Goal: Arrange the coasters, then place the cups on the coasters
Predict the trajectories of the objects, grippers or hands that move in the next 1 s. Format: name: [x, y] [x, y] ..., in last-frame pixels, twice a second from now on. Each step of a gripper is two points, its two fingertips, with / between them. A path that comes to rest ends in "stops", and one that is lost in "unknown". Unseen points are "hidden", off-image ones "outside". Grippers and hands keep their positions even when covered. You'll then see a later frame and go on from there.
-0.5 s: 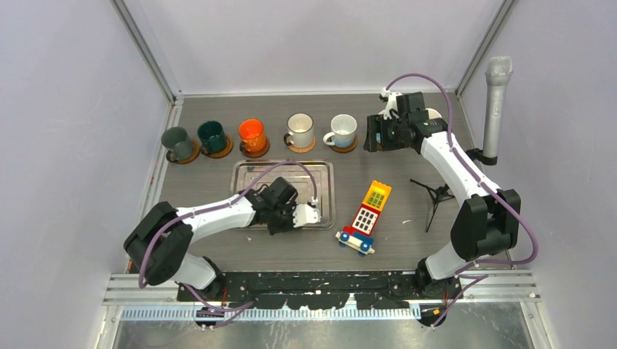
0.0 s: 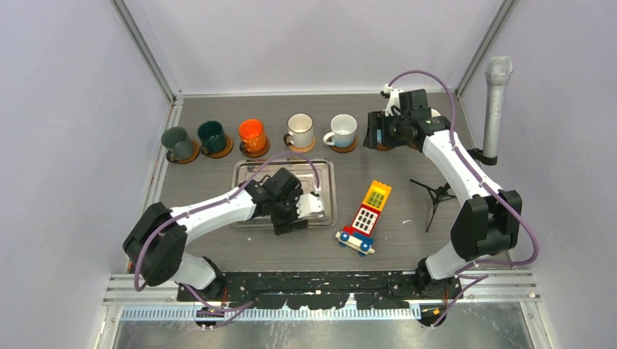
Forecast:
robot's left gripper: [287, 210]/[290, 230] [248, 135]/[269, 150] [215, 164]/[240, 168]
robot's right gripper: [365, 144]/[385, 142] [347, 144]/[366, 139] [355, 177]/[374, 169]

